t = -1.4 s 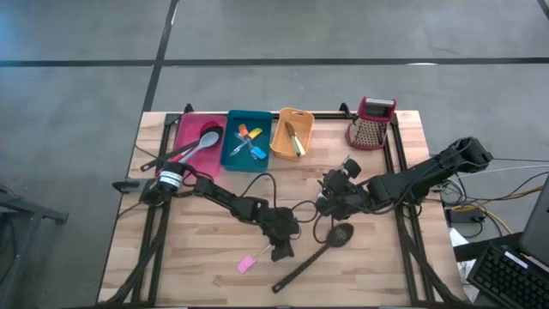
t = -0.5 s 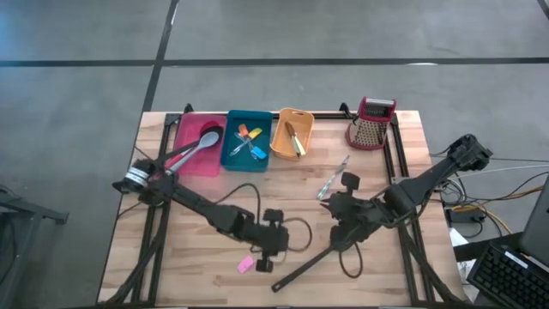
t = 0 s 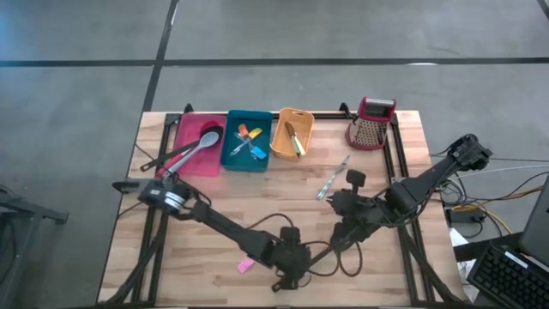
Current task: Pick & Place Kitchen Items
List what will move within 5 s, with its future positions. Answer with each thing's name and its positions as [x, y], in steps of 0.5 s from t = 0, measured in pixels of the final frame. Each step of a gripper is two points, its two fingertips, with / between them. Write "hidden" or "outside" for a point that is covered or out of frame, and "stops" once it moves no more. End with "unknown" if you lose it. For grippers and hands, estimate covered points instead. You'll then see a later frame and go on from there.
black slotted spoon: [316, 257] [316, 261] [317, 265] [317, 264] [316, 259] [312, 245] [285, 189] [247, 162] [208, 144] [182, 138] [183, 148]
robot's left gripper: [304, 251]/[304, 268] [305, 250]/[308, 266] [308, 257]/[310, 274] [308, 263]/[309, 279] [304, 255]/[306, 267] [305, 248]/[305, 252] [264, 187]/[264, 192] [207, 140]/[210, 145] [184, 130]/[186, 135] [174, 143]/[176, 146] [177, 152]/[180, 155]
robot's right gripper: [327, 200]/[327, 199] [334, 197]/[334, 197] [334, 197]/[334, 197] [334, 197]/[334, 197] [334, 197]/[334, 197] [334, 197]/[334, 196] [335, 178]/[335, 178] stops

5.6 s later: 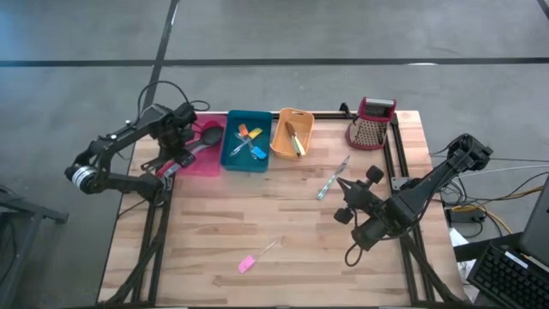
knife with light blue handle: [333, 178] [333, 178] [333, 178] [333, 178] [333, 178] [333, 178] [333, 178] [333, 180] [342, 185] [342, 185] [337, 186]
robot's left gripper: [173, 154]/[181, 162] [175, 144]/[185, 154] [187, 131]/[197, 139] [203, 123]/[211, 130] [222, 134]/[225, 143] [222, 135]/[225, 143] [224, 139]/[226, 147] [224, 140]/[226, 149] stops
robot's right gripper: [337, 179]/[337, 179] [337, 179]/[337, 179] [337, 177]/[337, 177] [337, 168]/[339, 162] [329, 179]/[328, 170] [324, 175]/[328, 170] [315, 191]/[323, 188] [316, 193]/[322, 191] [329, 201]/[334, 199] [340, 202]/[349, 198] [344, 211]/[350, 208]

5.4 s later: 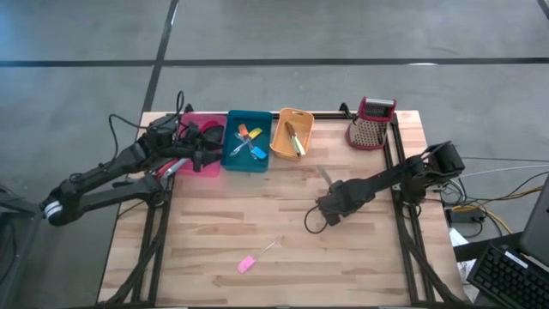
knife with light blue handle: [333, 186] [336, 179] [323, 149] [315, 145] [308, 141] [301, 137] [304, 135] [302, 136] stops
robot's left gripper: [224, 146]/[226, 154] [224, 146]/[226, 154] [224, 145]/[226, 153] [224, 145]/[226, 153] [224, 147]/[226, 155] [224, 147]/[226, 156] [224, 147]/[226, 156] [224, 147]/[226, 156] [224, 147]/[226, 156] [225, 149]/[227, 158] [234, 167]/[228, 182]
robot's right gripper: [348, 211]/[349, 211] [349, 203]/[350, 203] [331, 176]/[332, 175] [322, 165]/[323, 164] [302, 154]/[303, 154] [310, 157]/[311, 157] [312, 154]/[314, 153] [306, 150]/[309, 149] [302, 143]/[307, 141] [308, 117]/[317, 111] [318, 164]/[323, 158]

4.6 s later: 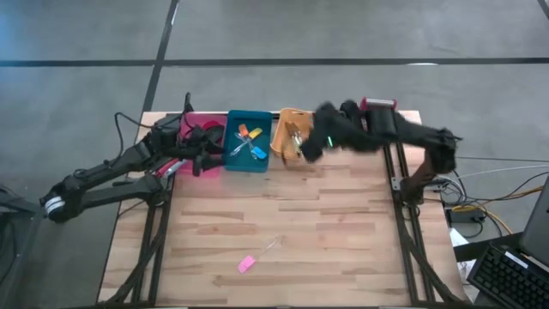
pink silicone brush: [259, 255] [259, 255] [259, 255] [259, 256] [259, 259] [259, 263] [260, 264] [256, 264] [243, 229] [248, 162] [252, 136]
robot's left gripper: [228, 151]/[228, 161] [235, 172]/[230, 189] [237, 204]/[236, 223] [245, 226]/[244, 243] [246, 244]/[246, 261] [248, 255]/[248, 273] [246, 254]/[246, 269] [245, 259]/[245, 261] [242, 223]/[242, 225] [240, 155]/[240, 156] [237, 135]/[238, 136]
robot's right gripper: [310, 127]/[318, 120] [320, 168]/[325, 162] [329, 168]/[333, 164] stops

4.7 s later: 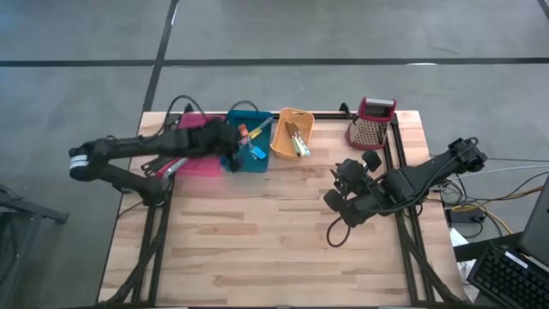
pink silicone brush: [253, 133] [252, 138] [251, 143] [250, 147] stops
robot's left gripper: [241, 142]/[241, 144] [239, 141]/[239, 142] [240, 151]/[241, 151] [238, 149]/[242, 153] [243, 141]/[248, 146] [250, 132]/[255, 141] [245, 157]/[248, 169] [228, 179]/[228, 185] [211, 183]/[210, 184] [212, 189]/[212, 189] [219, 185]/[219, 185]
robot's right gripper: [331, 170]/[336, 166] [332, 169]/[335, 166] [333, 169]/[335, 167] [332, 170]/[336, 165] [331, 171]/[337, 164] [331, 169]/[336, 163] [314, 175]/[314, 175] [322, 178]/[322, 178] [337, 177]/[337, 177] [338, 167]/[338, 167] [340, 158]/[340, 158]

